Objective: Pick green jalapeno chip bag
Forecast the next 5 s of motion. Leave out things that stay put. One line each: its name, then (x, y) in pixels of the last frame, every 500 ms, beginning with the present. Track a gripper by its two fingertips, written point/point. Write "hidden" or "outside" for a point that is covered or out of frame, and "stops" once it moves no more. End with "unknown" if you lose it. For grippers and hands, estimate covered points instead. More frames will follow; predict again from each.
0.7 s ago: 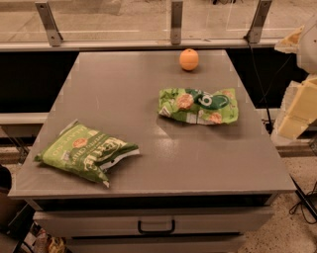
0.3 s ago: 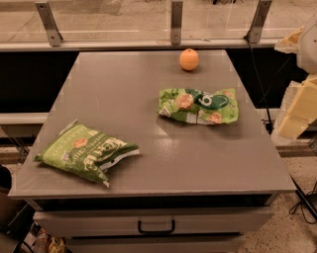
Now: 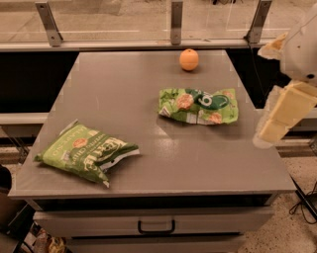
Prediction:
green jalapeno chip bag: (85, 153) (85, 153) (85, 153) (85, 153) (85, 152) (85, 152) (85, 152) (83, 147) (81, 145) stops
robot gripper with yellow fingers: (261, 144)/(259, 52) (211, 159)/(216, 69) (168, 168)/(179, 84) (129, 174)/(144, 96) (106, 178)/(125, 105) (92, 181)/(113, 113) (77, 185)/(101, 120) (80, 174)/(96, 133) (82, 166)/(92, 142) (82, 162)/(90, 145) (82, 160)/(90, 144)

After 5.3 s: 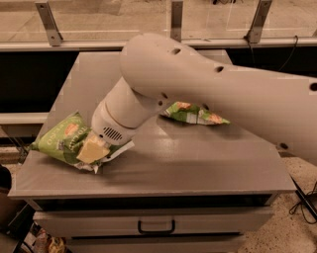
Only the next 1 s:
green jalapeno chip bag: (81, 142) (85, 129) (90, 110)
robot gripper with yellow fingers: (82, 159)/(90, 144) (89, 144)/(96, 129) (97, 125)/(103, 110)

